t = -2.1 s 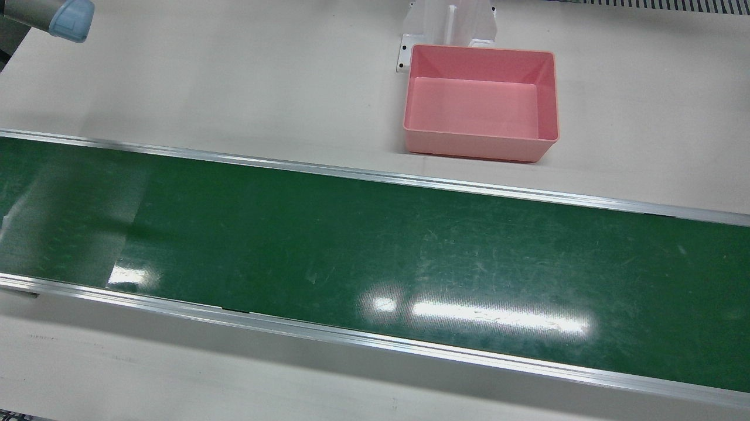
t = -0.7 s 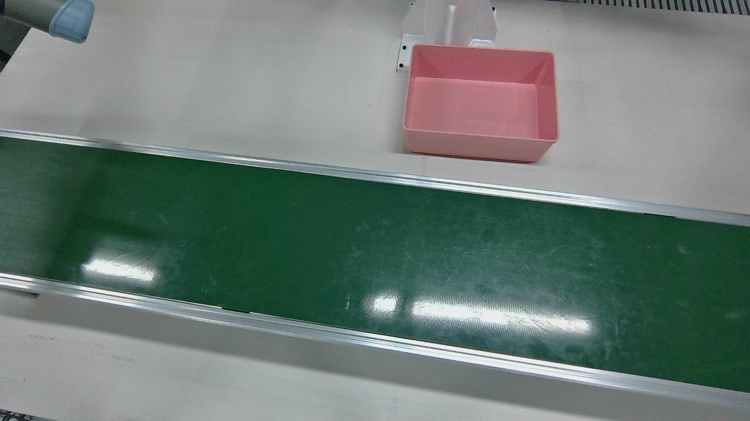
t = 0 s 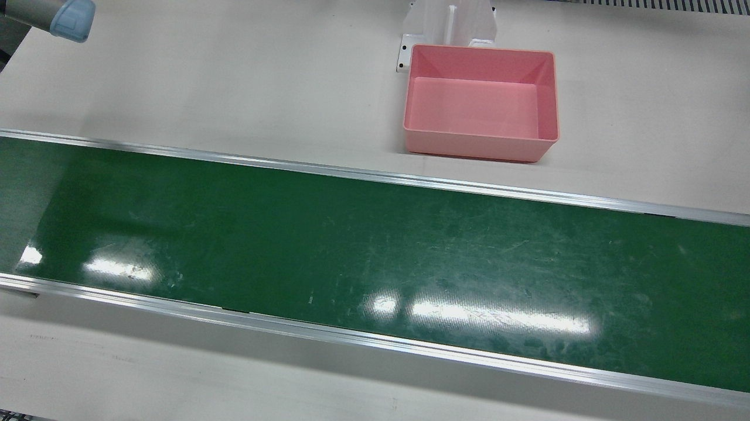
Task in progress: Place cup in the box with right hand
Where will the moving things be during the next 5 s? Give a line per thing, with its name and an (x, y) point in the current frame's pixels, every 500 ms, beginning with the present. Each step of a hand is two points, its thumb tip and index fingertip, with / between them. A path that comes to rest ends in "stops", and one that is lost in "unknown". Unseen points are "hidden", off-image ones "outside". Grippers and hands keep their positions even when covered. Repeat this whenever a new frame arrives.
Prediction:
light blue plastic cup: hidden hidden hidden hidden hidden (746, 283) (719, 279) (692, 275) (664, 271) (636, 267) (607, 264)

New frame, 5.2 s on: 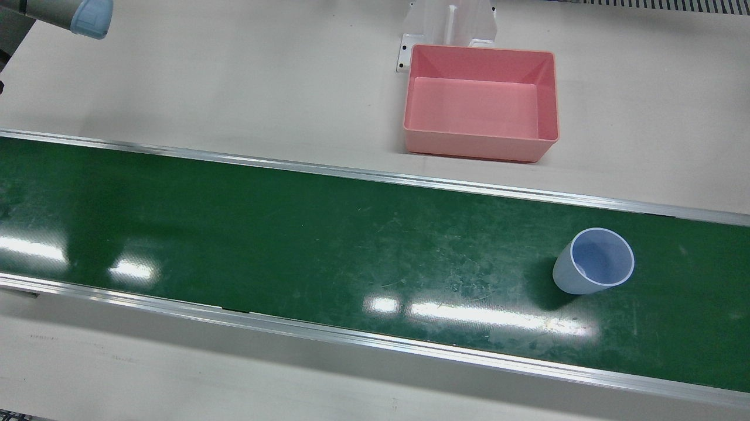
light blue plastic cup: (594, 262) (565, 257) (535, 252) (507, 249) (478, 245) (450, 241) (421, 237) (393, 234) (366, 230) (338, 227) (311, 223)
white and black five-fingered robot hand: outside outside (57, 156)/(10, 252) (99, 162)/(40, 257) (140, 168)/(70, 262) (176, 170)/(99, 266) (196, 165)/(123, 268) stops

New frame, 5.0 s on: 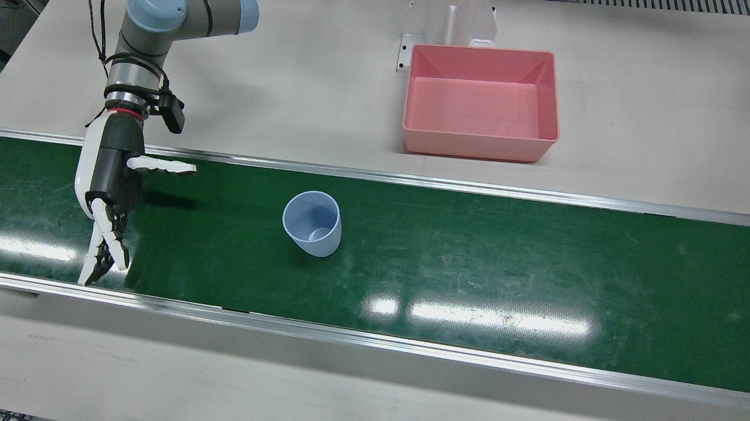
light blue plastic cup: (312, 223) (287, 220) (261, 216) (237, 213) (214, 210) (190, 208) (189, 188) (194, 164) (217, 137) (326, 95) (365, 76)
white and black five-fingered robot hand: (195, 168)/(124, 269) (207, 168)/(138, 269) (219, 168)/(152, 270) (226, 172)/(162, 270) (225, 180)/(167, 268) (224, 189)/(171, 267) (229, 173)/(185, 248) (235, 151)/(202, 224) (257, 124)/(236, 195) (356, 79)/(353, 147) (388, 57)/(395, 125)

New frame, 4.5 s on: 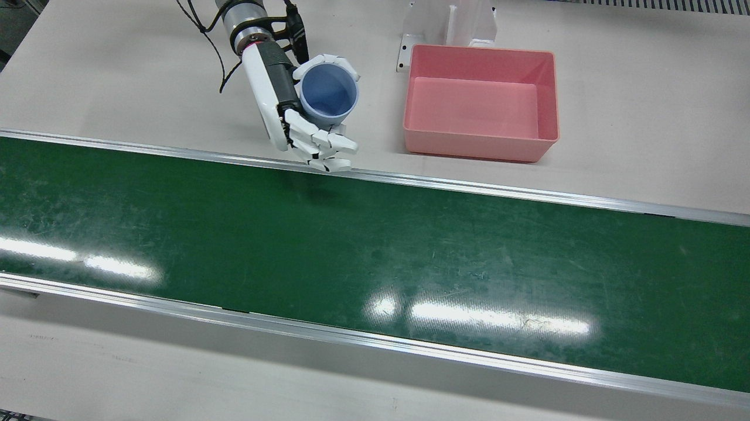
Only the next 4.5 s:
light blue plastic cup: (328, 95) (365, 76) (403, 57) (440, 38) (450, 68) (458, 103) (470, 97) (483, 91) (490, 88) (490, 88)
white and black five-fingered robot hand: (357, 78)/(355, 146) (389, 57)/(396, 125) (420, 35)/(436, 104) (452, 14)/(477, 83) (459, 11)/(480, 81) (461, 11)/(477, 81) (354, 21)/(325, 98) (247, 30)/(173, 116) (183, 36)/(83, 126) outside

